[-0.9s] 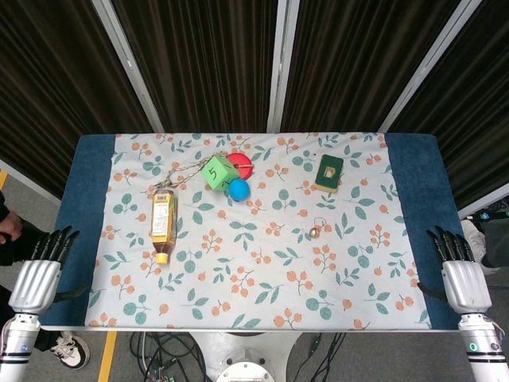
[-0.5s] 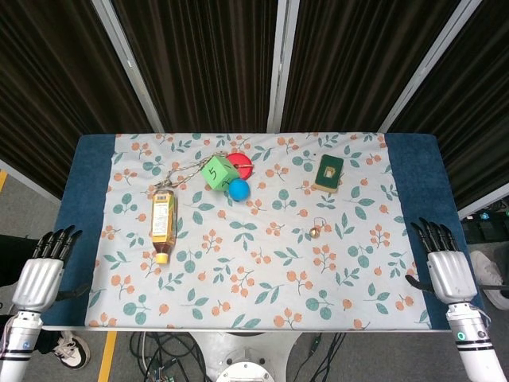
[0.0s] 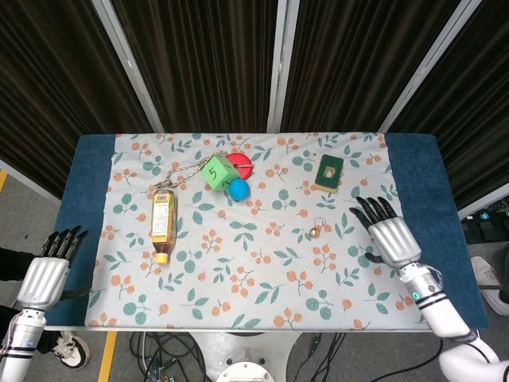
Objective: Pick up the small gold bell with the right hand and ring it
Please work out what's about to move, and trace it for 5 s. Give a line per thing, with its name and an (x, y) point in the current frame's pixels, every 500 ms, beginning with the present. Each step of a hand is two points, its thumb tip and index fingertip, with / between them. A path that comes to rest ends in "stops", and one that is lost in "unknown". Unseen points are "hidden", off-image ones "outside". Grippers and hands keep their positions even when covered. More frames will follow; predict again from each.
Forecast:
small gold bell: (315, 232) (315, 232) (315, 232) (315, 232) (315, 232) (315, 232) (315, 225) (307, 225) (311, 224) (318, 222) (316, 224)
left robot hand: (91, 287)/(87, 232) (91, 288)/(88, 232) (91, 288)/(88, 232) (92, 287)/(89, 232) (92, 287)/(90, 233) (93, 288)/(90, 235) (93, 289)/(91, 236) (96, 290)/(95, 236) stops
right robot hand: (366, 254)/(350, 208) (329, 243)/(309, 208) (322, 238)/(308, 216) (317, 233)/(310, 222) (315, 229)/(311, 225) (314, 228)/(312, 226) (316, 223)/(314, 220) (311, 223)/(310, 220) (316, 223)/(315, 219) (322, 221)/(321, 218) (321, 222)/(320, 219)

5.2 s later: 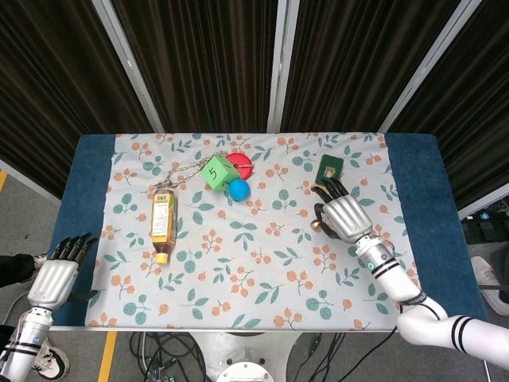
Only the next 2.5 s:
small gold bell: (315, 225) (322, 221) (317, 229) (317, 237) stops
left robot hand: (98, 290)/(97, 238) (98, 290)/(98, 238) (99, 291)/(100, 238) (98, 291)/(96, 239) (97, 290)/(96, 238) (92, 287)/(88, 232)
right robot hand: (320, 223)/(319, 220) (316, 222)/(315, 219) (320, 227)/(319, 224) (319, 235)/(317, 230) (323, 238)/(313, 223) (357, 250)/(345, 210)

